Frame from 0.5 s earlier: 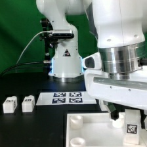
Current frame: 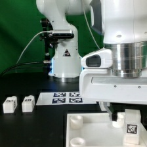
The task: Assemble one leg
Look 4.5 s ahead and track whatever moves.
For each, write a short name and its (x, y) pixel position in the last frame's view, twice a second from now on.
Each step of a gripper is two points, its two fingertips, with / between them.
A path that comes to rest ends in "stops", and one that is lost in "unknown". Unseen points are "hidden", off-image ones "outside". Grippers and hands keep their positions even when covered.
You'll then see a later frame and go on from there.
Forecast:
gripper: (118, 121)/(143, 123) (125, 120)/(138, 123) (132, 118)/(133, 125) (131, 117)/(134, 128) (122, 118)/(143, 129) (115, 124)/outside (121, 125)/(140, 126) (125, 122)/(135, 127) (130, 121)/(129, 128) (130, 118)/(128, 132)

